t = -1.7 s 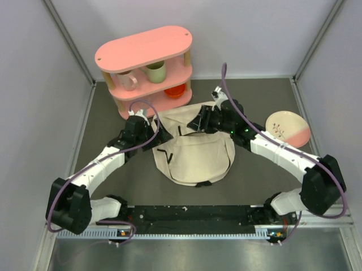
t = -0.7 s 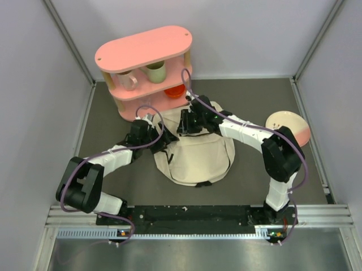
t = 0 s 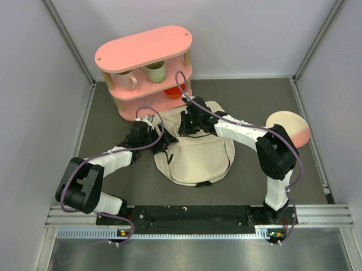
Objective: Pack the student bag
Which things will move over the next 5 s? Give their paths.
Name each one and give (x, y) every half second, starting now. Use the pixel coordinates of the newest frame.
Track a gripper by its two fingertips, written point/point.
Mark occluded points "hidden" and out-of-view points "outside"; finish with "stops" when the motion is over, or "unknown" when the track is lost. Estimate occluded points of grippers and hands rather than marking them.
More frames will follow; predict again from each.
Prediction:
cream canvas backpack: (194, 144) (194, 144) (195, 144) (197, 144) (199, 143) (201, 143) (203, 142) (203, 142) (202, 143) (198, 145) (192, 147)
robot's left gripper: (167, 147)/(178, 140) (167, 147)/(178, 140) (174, 143)/(182, 135) (180, 138)/(180, 138) (178, 141)/(182, 137) (177, 143)/(183, 139) (183, 140)/(184, 139) (183, 139)/(183, 139) (177, 137)/(177, 137) (170, 140)/(170, 140) (165, 142)/(165, 142)
robot's right gripper: (178, 133)/(179, 133) (184, 134)/(184, 134) (184, 134)/(184, 134) (185, 135)/(185, 135) (187, 133)/(187, 133) (187, 134)/(187, 134) (188, 135)/(188, 135) (192, 133)/(192, 133) (203, 131)/(203, 131) (208, 131)/(208, 131) (219, 133)/(219, 133)

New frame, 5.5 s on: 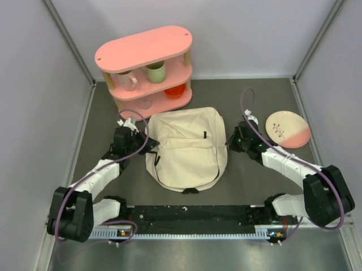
robot's right gripper: (226, 143)/(226, 143) (206, 127)/(211, 129) (199, 133)/(205, 134) (200, 135)/(202, 135) (205, 134)/(205, 134) (214, 135)/(215, 135) (206, 135)/(214, 138) (205, 137)/(207, 138) (209, 137)/(209, 137) (211, 135)/(211, 135) (212, 133)/(214, 133)

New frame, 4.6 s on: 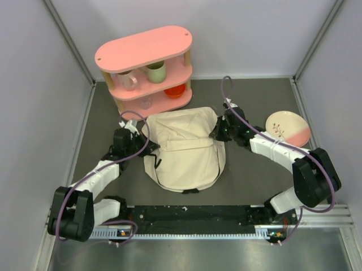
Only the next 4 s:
robot's left gripper: (158, 146)/(158, 146) (158, 146)/(158, 146) (158, 146)/(158, 146) (158, 146)/(158, 146) (158, 146)/(158, 146) (158, 146)/(158, 146) (151, 150)/(160, 146) (121, 138)/(138, 131) (112, 142)/(130, 133)
robot's right gripper: (211, 135)/(212, 135) (212, 133)/(214, 133) (209, 134)/(213, 135) (210, 136)/(210, 136) (212, 132)/(212, 132) (223, 133)/(223, 133) (220, 133)/(232, 136) (219, 133)/(233, 136) (238, 125)/(258, 127)

